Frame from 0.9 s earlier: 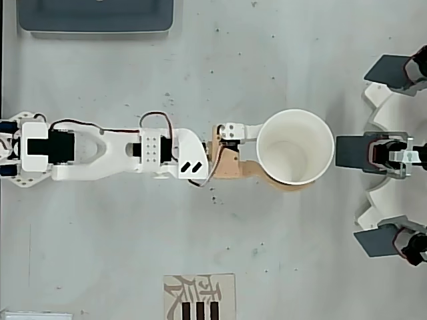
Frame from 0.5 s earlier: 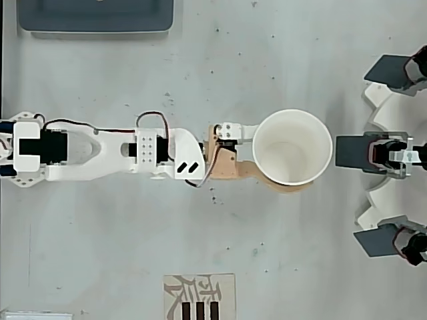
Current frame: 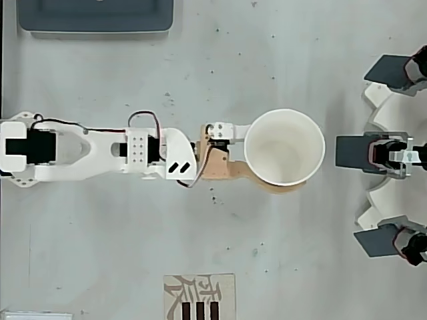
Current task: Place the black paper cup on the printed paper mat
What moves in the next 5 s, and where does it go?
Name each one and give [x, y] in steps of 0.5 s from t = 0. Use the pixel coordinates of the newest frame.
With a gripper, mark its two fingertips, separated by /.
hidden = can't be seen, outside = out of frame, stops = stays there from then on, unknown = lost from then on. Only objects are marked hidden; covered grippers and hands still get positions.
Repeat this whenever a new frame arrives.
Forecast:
black paper cup with white interior: [282, 152] [260, 153] [229, 153] [201, 164] [187, 204] [173, 245] [167, 293] [176, 319] [191, 319] [198, 319] [199, 319]
gripper: [285, 157]/[285, 154] [264, 157]/[264, 153] [233, 157]/[233, 153] [206, 169]/[207, 166] [193, 209]/[194, 206] [178, 247]/[179, 245] [171, 290]/[172, 289] outside outside outside outside

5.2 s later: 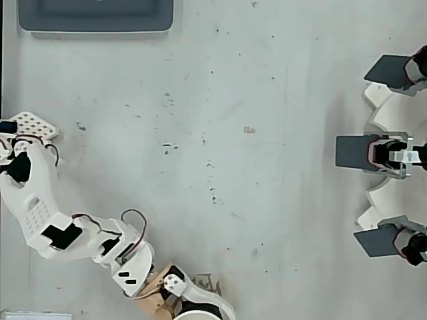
gripper: outside outside/[222, 319] outside/[208, 316] outside/[194, 299] outside/[179, 284] [139, 285]/[173, 243] [175, 219]/[189, 174] [205, 188]/[212, 148] [245, 175]/[248, 138] [277, 177]/[279, 149] [293, 170]/[294, 154]

